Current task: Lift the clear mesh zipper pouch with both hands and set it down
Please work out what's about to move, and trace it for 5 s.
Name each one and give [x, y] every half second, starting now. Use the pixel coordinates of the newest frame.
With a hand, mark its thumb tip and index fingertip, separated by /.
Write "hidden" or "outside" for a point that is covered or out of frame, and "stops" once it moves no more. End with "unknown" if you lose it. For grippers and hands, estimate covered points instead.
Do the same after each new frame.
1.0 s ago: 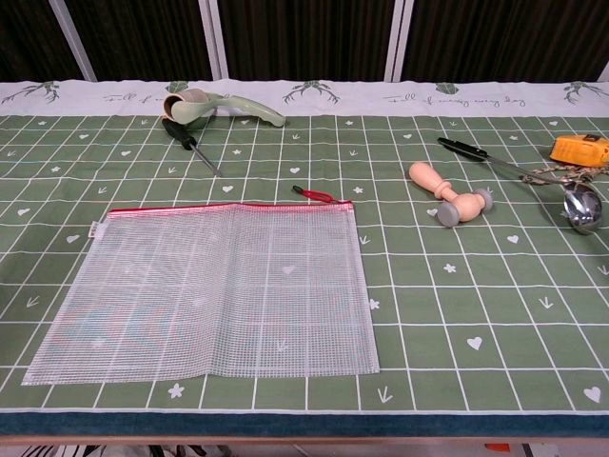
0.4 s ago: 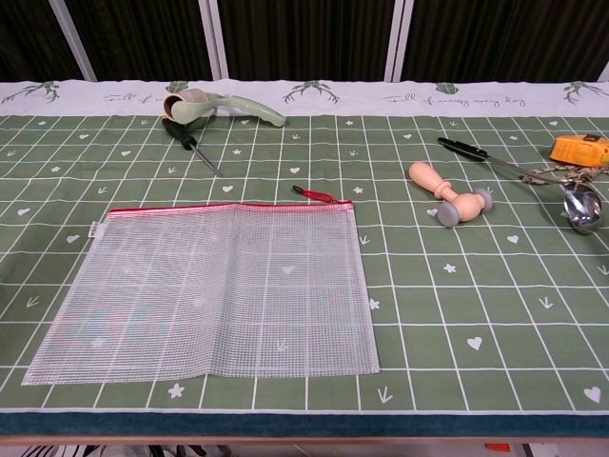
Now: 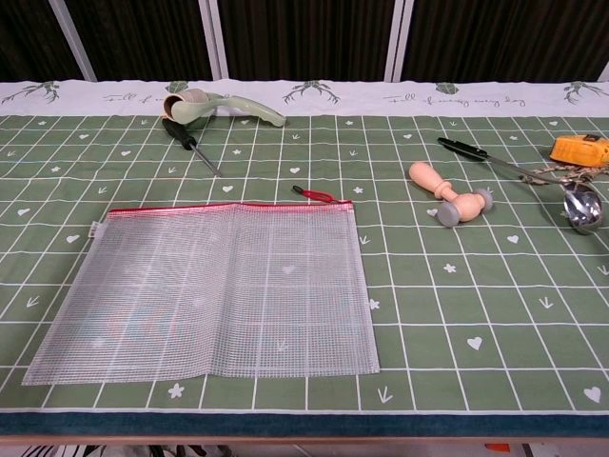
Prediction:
clear mesh pouch with red zipper: [218, 290] [218, 290] [218, 290] [218, 290] [218, 290] [218, 290] [218, 290] [218, 290] [219, 289] [273, 259] [306, 242]
left robot hand: outside [124, 151]/[166, 69] [260, 165]/[282, 125] [293, 186]/[307, 160] [306, 207]/[318, 190] [307, 206]/[317, 191] [300, 205]/[309, 193] [302, 203]/[311, 192] [332, 166]/[341, 162] [377, 95]/[387, 89] [406, 65]/[417, 59]

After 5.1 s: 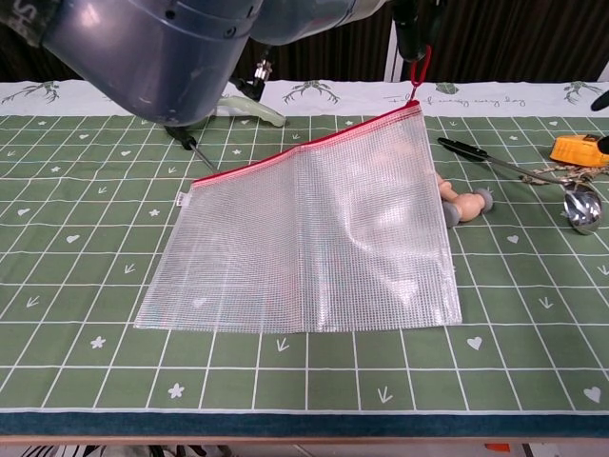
clear mesh pouch with red zipper: [313, 238] [322, 232] [332, 226] [333, 226] [332, 226] [331, 223] [340, 206] [354, 187] [356, 161] [350, 129] [347, 115]
left robot hand: [412, 59]/[422, 53] [423, 50]/[433, 43] [431, 42]/[442, 36] [430, 43]/[441, 37] [428, 43]/[438, 37] [418, 45]/[428, 39] [371, 59]/[381, 52] [325, 68]/[336, 59] [282, 64]/[293, 55] [203, 46]/[214, 37] [140, 31]/[151, 22]
right robot hand: [592, 108]/[603, 105] [474, 118]/[486, 108] [425, 102]/[436, 97] [421, 104]/[428, 97] [420, 100]/[425, 94] [417, 94]/[422, 88] [414, 66]/[420, 60] [421, 42]/[427, 36] [442, 27]/[448, 20] [476, 21]/[481, 13] [493, 21]/[499, 13]

